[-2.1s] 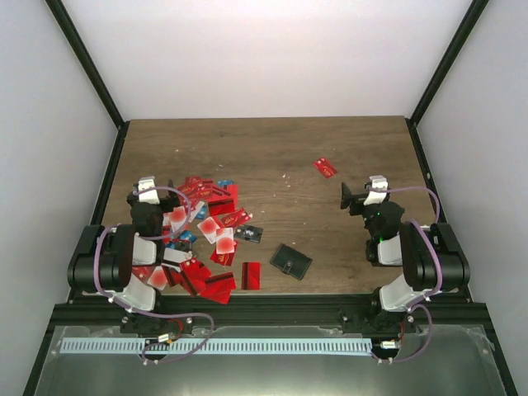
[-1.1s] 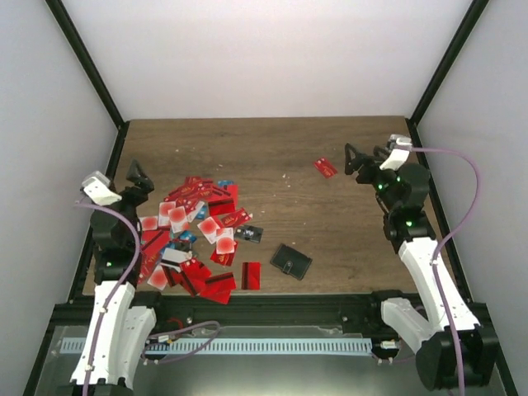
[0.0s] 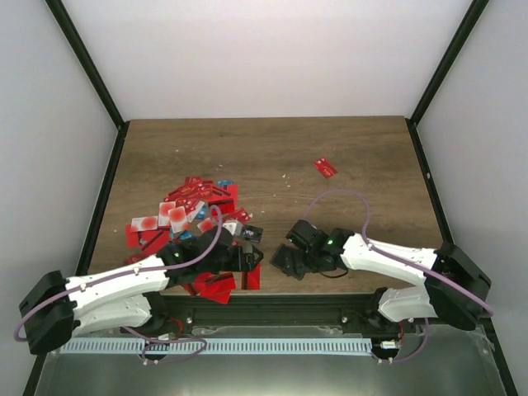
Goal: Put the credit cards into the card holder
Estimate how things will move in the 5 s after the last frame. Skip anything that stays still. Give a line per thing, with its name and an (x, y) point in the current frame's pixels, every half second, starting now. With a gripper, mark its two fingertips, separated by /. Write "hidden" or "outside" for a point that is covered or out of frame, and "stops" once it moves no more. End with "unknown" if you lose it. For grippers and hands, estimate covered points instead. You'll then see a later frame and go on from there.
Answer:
robot's left gripper: (239, 255)/(263, 257) (268, 268)/(283, 268) (275, 265)/(288, 263) (266, 245)/(285, 243) (245, 241)/(267, 242) (269, 256)/(286, 259) (274, 261)/(283, 262) (276, 262)/(277, 262) (269, 262)/(270, 262) (275, 266)/(276, 266) (275, 267)/(278, 268)
robot's right gripper: (287, 267)/(317, 263) (292, 246)/(315, 248) (290, 262)/(308, 264) (287, 269)/(304, 271) (287, 260)/(311, 266) (289, 256)/(302, 261) (290, 259)/(299, 262) (286, 256)/(303, 262) (284, 267)/(297, 268) (285, 269)/(289, 268) (289, 267)/(289, 267)

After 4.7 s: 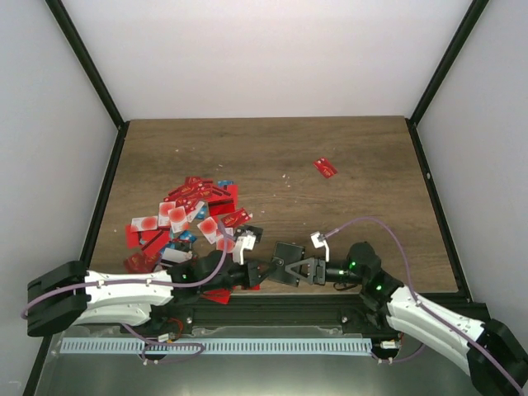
black card holder: (286, 264) (289, 260) (289, 251) (287, 239) (286, 242) (287, 241) (288, 240) (287, 242) (287, 246) (284, 256) (282, 260)
robot's left gripper: (276, 268)/(277, 268) (266, 265)/(279, 267) (256, 248)/(274, 253) (260, 243)/(278, 249) (266, 244)/(281, 250) (269, 238)/(282, 243) (272, 235)/(280, 237) (275, 234)/(275, 234) (263, 235)/(264, 235) (269, 251)/(270, 251) (274, 251)/(274, 251)
robot's right gripper: (287, 268)/(288, 267) (290, 268)/(290, 268) (290, 251)/(291, 252) (287, 242)/(289, 242) (285, 245)/(286, 245) (285, 245)/(287, 245) (286, 243)/(287, 244) (285, 245)/(286, 246) (288, 246)/(289, 246) (293, 259)/(298, 261) (294, 254)/(314, 258)

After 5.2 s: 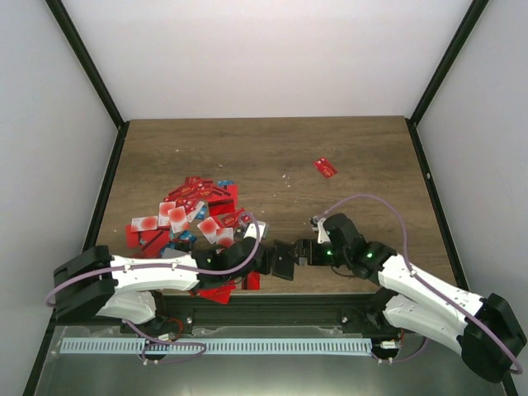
black card holder: (283, 260) (285, 259) (288, 260) (286, 259) (285, 261) (287, 263) (294, 265) stops
robot's left gripper: (275, 250)/(275, 250) (277, 248)/(278, 248) (278, 247)/(278, 247) (266, 245)/(266, 245) (262, 250)/(262, 250) (265, 255)/(266, 255) (272, 250)/(278, 251) (239, 252)/(258, 253) (198, 276)/(216, 271) (196, 288)/(213, 282) (201, 290)/(218, 284)
robot's right gripper: (286, 253)/(305, 253) (282, 261)/(298, 261) (287, 261)/(297, 261) (300, 258)/(309, 259) (288, 253)/(297, 253) (289, 255)/(297, 256) (288, 252)/(296, 253) (272, 260)/(278, 260) (239, 271)/(244, 270) (224, 279)/(228, 278) (222, 280)/(226, 279)

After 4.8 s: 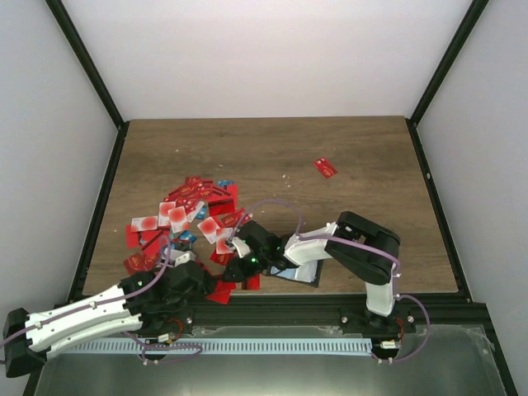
robot's left gripper: (199, 290)/(217, 283) (206, 290)/(221, 283) (210, 287)/(222, 281) (212, 285)/(223, 280) (217, 280)/(223, 275) (212, 278)/(220, 273) (207, 291)/(224, 284) (197, 299)/(216, 291) (207, 298)/(221, 289) (213, 285)/(218, 282) (215, 278)/(215, 278)

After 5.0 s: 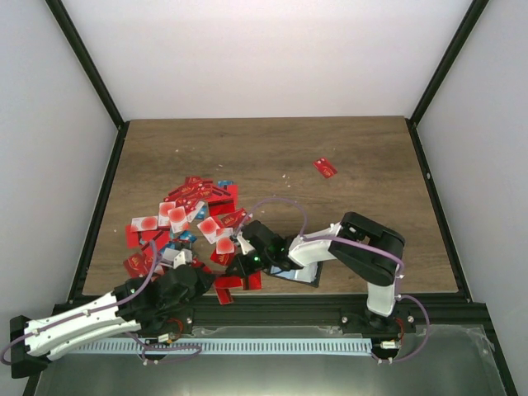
red card with black stripe: (228, 280) (219, 266) (212, 252) (216, 234) (218, 225) (218, 225) (219, 227) (226, 226) (236, 221) (251, 226) (258, 230)
red card with black stripe: (223, 290) (219, 271) (216, 254) (217, 246) (218, 242) (219, 242) (219, 240) (217, 242) (220, 252) hidden hidden
robot's left gripper: (215, 278)/(215, 278) (208, 269)/(208, 269) (197, 246)/(198, 246) (201, 231)/(201, 231) (204, 228)/(204, 228) (204, 229)/(204, 228) (206, 228)/(206, 228) (197, 243)/(211, 230) (194, 244)/(212, 231) (231, 237)/(244, 240) (251, 234)/(256, 240)
robot's right gripper: (228, 273)/(229, 272) (233, 260)/(235, 260) (227, 238)/(235, 234) (228, 255)/(236, 253) (224, 254)/(228, 253) (225, 255)/(227, 254) (222, 246)/(223, 246) (225, 243)/(225, 243) (240, 233)/(240, 233) (259, 235)/(259, 235) (262, 243)/(262, 243)

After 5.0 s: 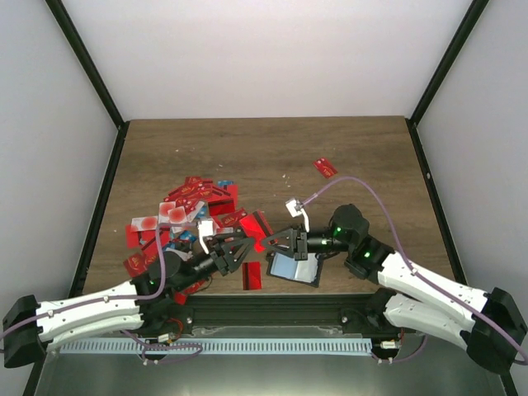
red card with black stripe: (257, 230) (260, 234) (262, 238) (268, 242) (278, 241) (300, 260) (309, 269) (307, 268) stops
robot's left gripper: (250, 234)/(256, 241) (259, 233)/(259, 233) (262, 240)/(262, 240) (268, 244)/(268, 244) (268, 240)/(273, 245) (271, 246)/(288, 252) (272, 250)/(291, 256) (271, 254)/(284, 258) (271, 254)/(280, 257) stops
robot's right gripper: (262, 242)/(262, 242) (264, 246)/(267, 240) (269, 243)/(273, 234) (273, 244)/(274, 241) (278, 243)/(278, 243) (306, 261)/(306, 261) (311, 273)/(311, 273) (306, 269)/(306, 269) stops

